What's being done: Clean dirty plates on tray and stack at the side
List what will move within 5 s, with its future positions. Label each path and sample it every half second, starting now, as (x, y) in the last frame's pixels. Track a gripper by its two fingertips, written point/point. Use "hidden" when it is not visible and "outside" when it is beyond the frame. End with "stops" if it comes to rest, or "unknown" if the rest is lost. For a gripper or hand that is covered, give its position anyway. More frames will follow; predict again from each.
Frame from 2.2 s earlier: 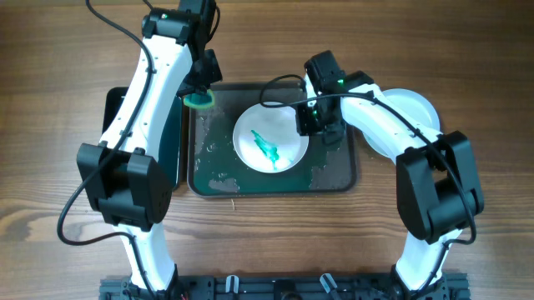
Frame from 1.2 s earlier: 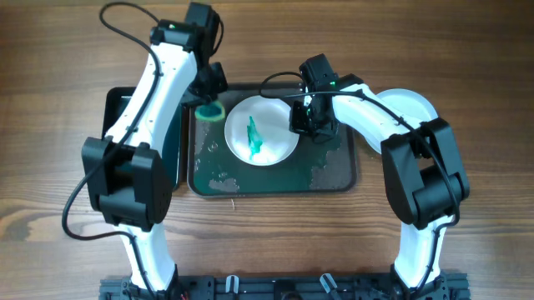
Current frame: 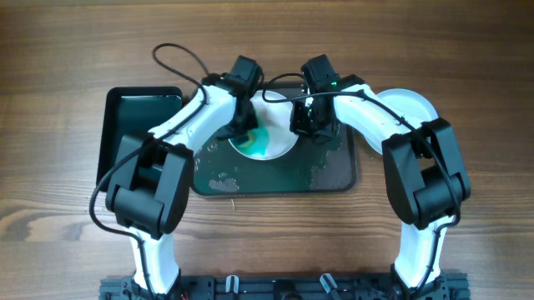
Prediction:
white plate: (263, 125) (261, 126) (260, 129) (259, 131) (258, 132) (264, 130) (279, 123) (294, 116) (335, 103) (367, 107) (387, 118)
green and yellow sponge: (245, 136) (249, 133) (254, 136) (249, 137) (241, 137) (233, 132) (225, 120) (217, 107) (213, 100) (191, 109) (163, 119)
robot's left gripper: (235, 132)/(235, 132) (263, 124)/(263, 124) (257, 131)/(257, 131) (244, 139)/(244, 139) (261, 136)/(261, 136) (225, 107)/(225, 107) (211, 90)/(211, 90) (211, 90)/(211, 90) (211, 90)/(211, 90) (211, 90)/(211, 90) (200, 103)/(200, 103)
robot's right gripper: (298, 133)/(298, 133) (296, 135)/(296, 135) (294, 138)/(295, 138) (294, 141)/(295, 141) (294, 141)/(294, 141) (293, 141)/(293, 142) (316, 121)/(316, 121) (320, 111)/(320, 111) (366, 118)/(366, 118) (449, 125)/(449, 126) (415, 113)/(440, 127)

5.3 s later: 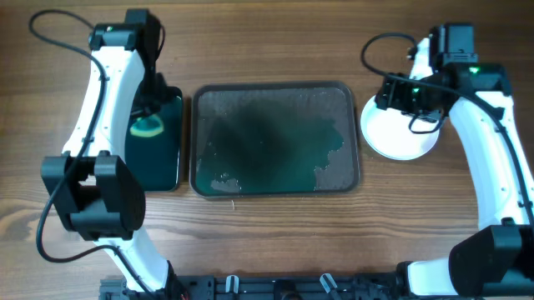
green and yellow sponge: (147, 126) (142, 138) (138, 151) stops
robot's left gripper: (144, 116)/(144, 116) (124, 148)/(155, 146) (138, 91)/(182, 81) (140, 91)/(183, 81) (140, 91)/(183, 81) (140, 91)/(184, 81) (140, 91)/(184, 81) (140, 91)/(183, 81) (113, 88)/(163, 81) (128, 153)/(173, 149) (128, 163)/(171, 156)
robot's right gripper: (376, 99)/(406, 107) (367, 100)/(397, 106) (382, 79)/(432, 78) (395, 86)/(450, 83) (391, 96)/(446, 85) (368, 159)/(411, 149) stops

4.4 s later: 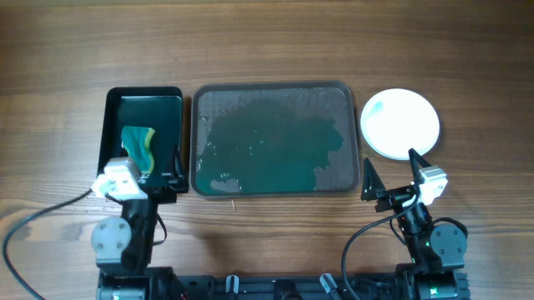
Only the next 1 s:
robot's left gripper: (126, 149)/(172, 145) (125, 160)/(168, 154) (129, 164)/(171, 157)

